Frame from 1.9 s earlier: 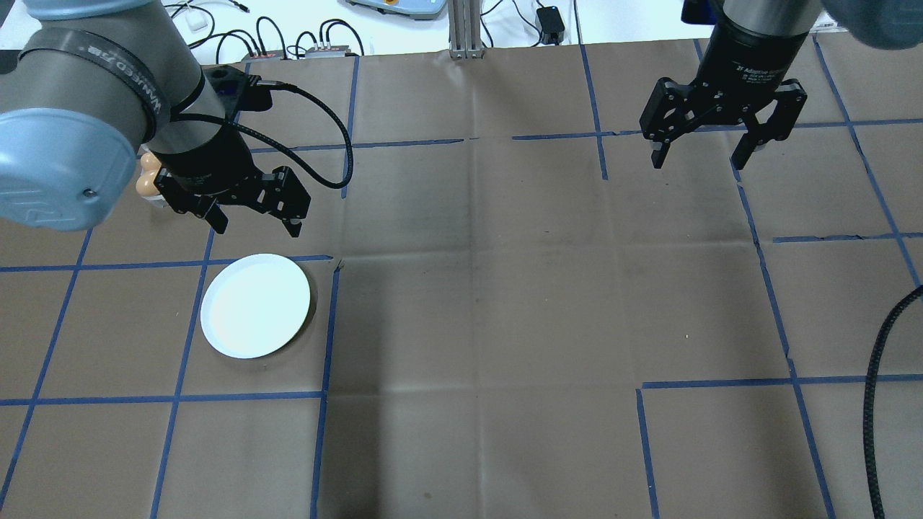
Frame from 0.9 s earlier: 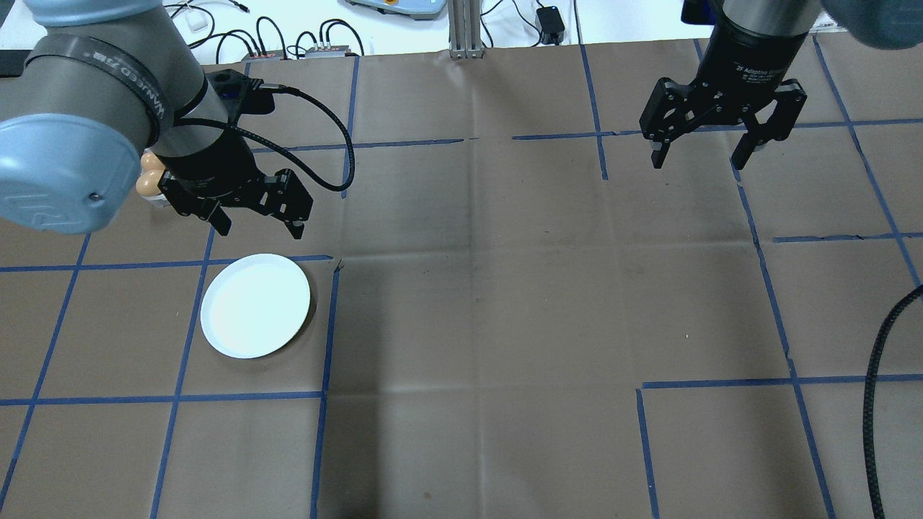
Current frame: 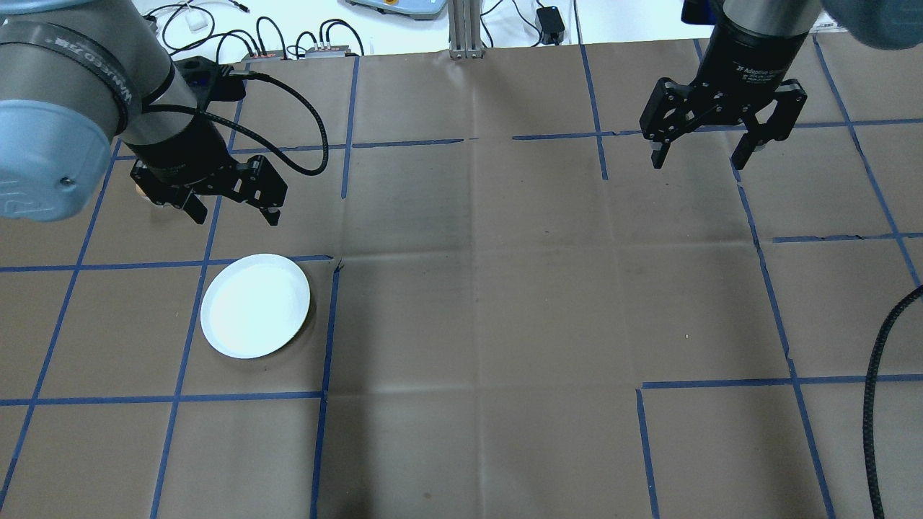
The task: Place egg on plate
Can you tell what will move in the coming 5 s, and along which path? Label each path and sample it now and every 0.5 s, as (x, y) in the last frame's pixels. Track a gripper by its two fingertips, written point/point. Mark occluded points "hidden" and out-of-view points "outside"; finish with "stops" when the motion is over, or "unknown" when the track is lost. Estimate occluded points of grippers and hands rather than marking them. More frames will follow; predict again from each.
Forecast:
robot's left gripper: (206, 218)/(274, 221) (160, 205)/(221, 212) (132, 185)/(186, 195) (120, 154)/(166, 167) (125, 164)/(167, 175) (132, 169)/(172, 180) (130, 178)/(166, 189) stops

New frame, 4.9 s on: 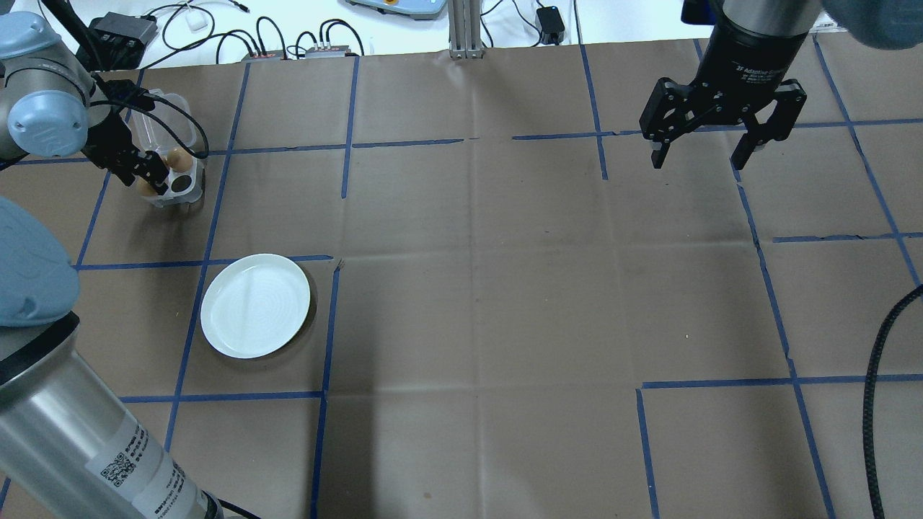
brown egg: (151, 183) (151, 183) (151, 183) (151, 183) (151, 183) (145, 181) (176, 215) (219, 269) (247, 315) (258, 326) (268, 331)
robot's left gripper: (131, 182)/(163, 191) (134, 178)/(166, 186) (137, 179)/(165, 187) (148, 184)/(159, 187) (154, 185)/(154, 185) (148, 181)/(148, 181) (170, 213)/(174, 214) (215, 270)/(238, 275) (216, 286)/(257, 295) (192, 245)/(233, 256) (147, 175)/(171, 201)

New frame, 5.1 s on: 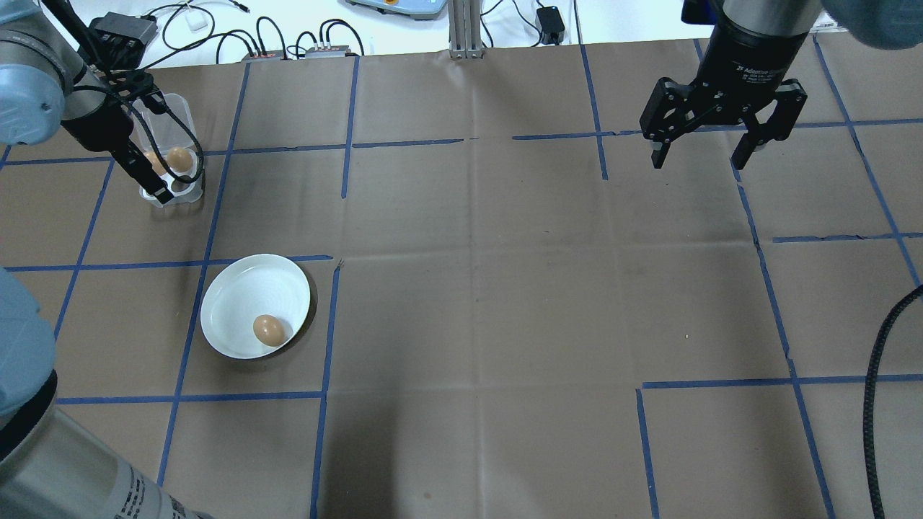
brown egg: (270, 330) (285, 318) (291, 314) stops
brown egg: (154, 163) (154, 163) (154, 163) (154, 163) (154, 163) (155, 163) (157, 164) (155, 161) (147, 159) (179, 202) (227, 274)
robot's left gripper: (144, 171)/(166, 199) (129, 139)/(138, 175) (134, 129)/(143, 165) (143, 140)/(150, 173) (146, 145)/(153, 177) (150, 155)/(155, 177) (153, 168)/(154, 170) (150, 165)/(150, 165) (134, 147)/(134, 147) (171, 207)/(171, 207) (218, 265)/(229, 287)

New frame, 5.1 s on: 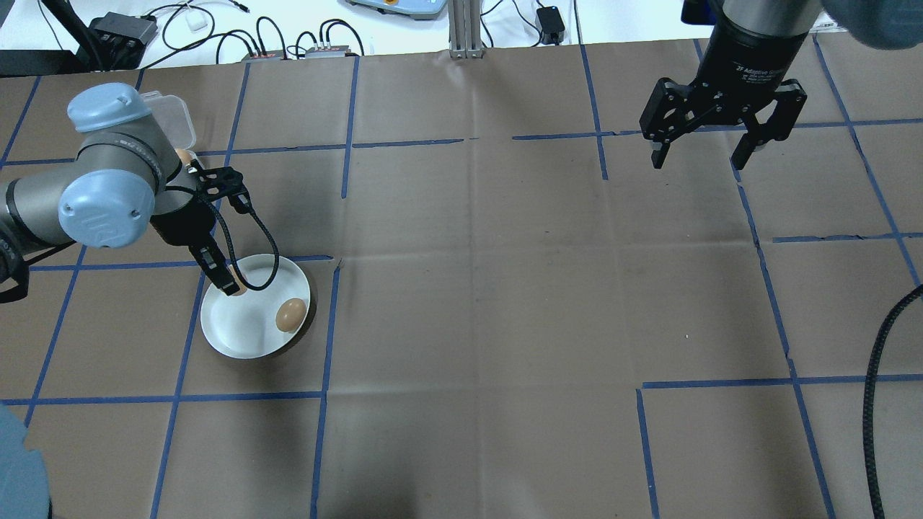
robot's left gripper: (219, 268)/(232, 292) (219, 279)/(246, 305) (190, 239)/(229, 257) (159, 174)/(200, 190) (144, 144)/(183, 161) (153, 137)/(187, 156) (165, 148)/(196, 166) stops

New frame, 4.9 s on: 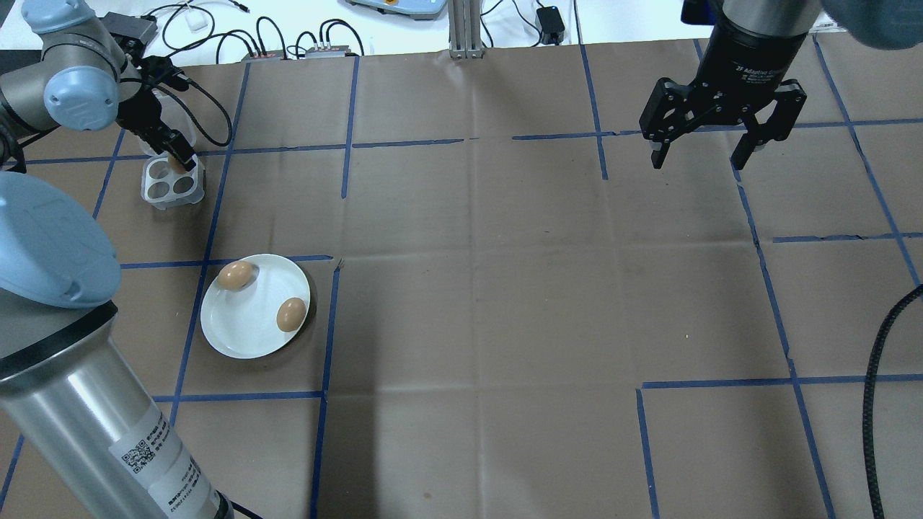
brown egg: (180, 161) (180, 161) (177, 160) (169, 151) (167, 169) (219, 244) (240, 273) (257, 279) (275, 269) stops
robot's left gripper: (163, 151)/(190, 167) (172, 155)/(190, 166) (181, 162)/(182, 162) (174, 154)/(174, 154) (169, 168)/(169, 168) (220, 244)/(221, 244) (236, 287)/(259, 288) (221, 275)/(269, 278) (208, 242)/(259, 247) (215, 190)/(277, 195) (236, 186)/(307, 189)

